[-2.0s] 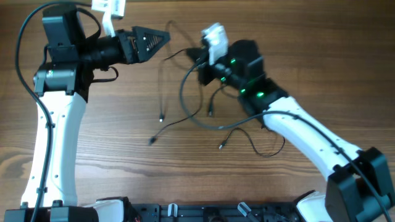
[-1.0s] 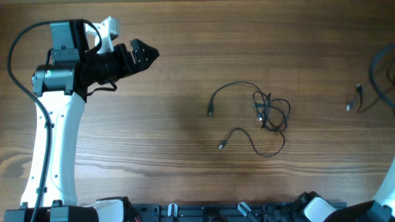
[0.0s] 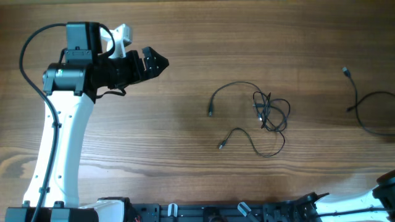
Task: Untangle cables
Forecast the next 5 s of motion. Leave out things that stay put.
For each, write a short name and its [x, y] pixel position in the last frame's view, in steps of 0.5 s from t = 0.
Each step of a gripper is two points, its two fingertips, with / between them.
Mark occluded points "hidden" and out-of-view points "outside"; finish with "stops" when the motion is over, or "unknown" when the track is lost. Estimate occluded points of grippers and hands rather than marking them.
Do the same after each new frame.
black USB cable: [372, 108] [372, 113] [372, 113] [374, 114] [375, 115] [376, 115] hidden hidden hidden hidden hidden
robot's left gripper: [144, 73]/[168, 63] [144, 72]/[169, 63] [144, 72]/[169, 63] [144, 72]/[169, 63] [144, 72]/[169, 63] [144, 72]/[169, 63] [144, 72]/[169, 63] [144, 72]/[168, 63] [129, 72]/[157, 63] [110, 79]/[143, 75] [122, 82]/[148, 80]
robot's right gripper: outside [394, 133]/[381, 159] [349, 103]/[351, 109] [338, 103]/[339, 103] [349, 93]/[349, 94] [386, 126]/[386, 127] outside [346, 87]/[363, 105] [270, 91]/[282, 100] [264, 104]/[276, 110] [279, 96]/[301, 100]

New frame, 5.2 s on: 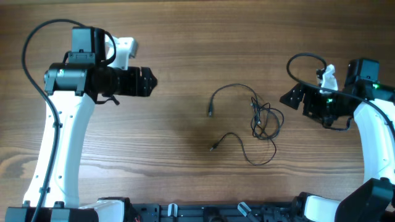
tangled black cables: [256, 123] [256, 123] [256, 123] [253, 122] [239, 100] [223, 63] [233, 80] [232, 86] [233, 87] stops
robot's left gripper: [133, 81]/[157, 83] [146, 83]/[167, 90] [154, 87]/[176, 96] [154, 87]/[176, 96] [154, 87]/[177, 96] [160, 88]/[178, 96] [195, 73]/[209, 95] [219, 69]/[226, 89] [223, 66]/[229, 85] [236, 78]/[237, 83] [237, 80]/[237, 80]
robot's right gripper: [281, 100]/[303, 113] [257, 107]/[275, 119] [251, 117]/[260, 121] [256, 121]/[257, 121] [238, 90]/[238, 90] [230, 64]/[230, 64] [232, 76]/[233, 76] [234, 83]/[234, 83] stops

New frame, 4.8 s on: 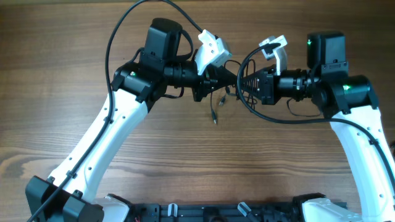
tangled black cables: [235, 88] [236, 91] [236, 91] [236, 92] [235, 91] [234, 90] [235, 90] [240, 88] [244, 85] [234, 82] [229, 88]
robot's left gripper: [237, 80]/[237, 80] [233, 72]/[237, 82] [229, 66]/[237, 83] [230, 69]/[237, 84] [224, 85]/[231, 96] [221, 86]/[228, 95] [228, 75]/[239, 91] [228, 74]/[240, 90] [227, 69]/[240, 86] [217, 62]/[231, 77] [215, 57]/[226, 67]
robot's right gripper: [237, 84]/[237, 84] [236, 87]/[236, 87] [234, 89]/[234, 89] [234, 88]/[234, 88] [232, 86]/[232, 86] [231, 89]/[231, 89] [236, 84]/[236, 84] [245, 78]/[245, 78] [239, 75]/[240, 75] [235, 75]/[235, 75] [231, 85]/[231, 84]

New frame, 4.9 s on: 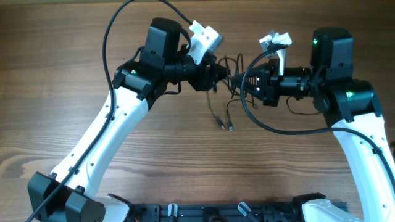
tangled black cables: [232, 86] [218, 93] [194, 86] [193, 101] [192, 115] [191, 121] [191, 121] [191, 121] [190, 122] [187, 125] [187, 124]
robot's left gripper: [216, 59]/[228, 71] [216, 55]/[216, 55] [175, 50]/[176, 50] [164, 46]/[165, 46] [174, 53]/[176, 53] [155, 71]/[156, 71] stops
robot's right gripper: [232, 82]/[232, 81] [231, 90]/[231, 90] [255, 90]/[256, 90] [256, 90]/[266, 89] [236, 97]/[250, 83] [221, 111]/[234, 105] [190, 136]/[208, 123] [182, 134]/[198, 122] [172, 142]/[186, 131] [175, 139]/[184, 133] [185, 140]/[185, 140]

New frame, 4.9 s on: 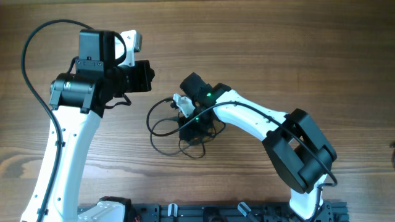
tangled black cables: [187, 126] [191, 118] [212, 113] [218, 90] [227, 80] [231, 84] [230, 81] [231, 89] [186, 106] [133, 108] [167, 104]
robot's left gripper: [153, 74]/[153, 74] [157, 77]/[160, 77] [168, 83]/[190, 86] [188, 91]/[208, 106] [193, 86]/[207, 100] [201, 82]/[211, 94] [214, 85]/[214, 85] [172, 73]/[172, 73] [154, 79]/[154, 79] [84, 83]/[84, 83] [161, 69]/[161, 69]
robot's right gripper: [181, 138]/[181, 138] [188, 104]/[189, 104] [202, 98]/[203, 98] [210, 65]/[210, 64] [226, 68]/[226, 67] [230, 73]/[230, 73] [232, 77]/[232, 77] [303, 87]/[303, 87] [321, 106]/[321, 106] [371, 110]/[372, 110] [266, 91]/[291, 88]

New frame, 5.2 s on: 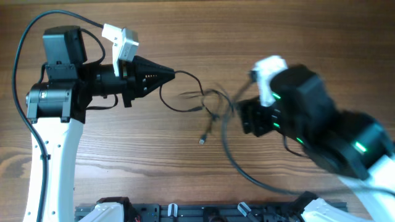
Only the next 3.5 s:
tangled black cables: [199, 104] [183, 130] [183, 145] [182, 127] [181, 121] [187, 119] [191, 114] [201, 111]
robot's left gripper: [173, 74]/[173, 74] [165, 89]/[165, 89] [161, 91]/[161, 91] [156, 74]/[156, 74] stops
robot's right gripper: [234, 106]/[261, 93] [219, 98]/[250, 83] [206, 135]/[227, 109] [207, 147]/[218, 118] [197, 139]/[208, 111] [195, 110]/[219, 91] [208, 109]/[209, 109] [213, 107]/[214, 107]

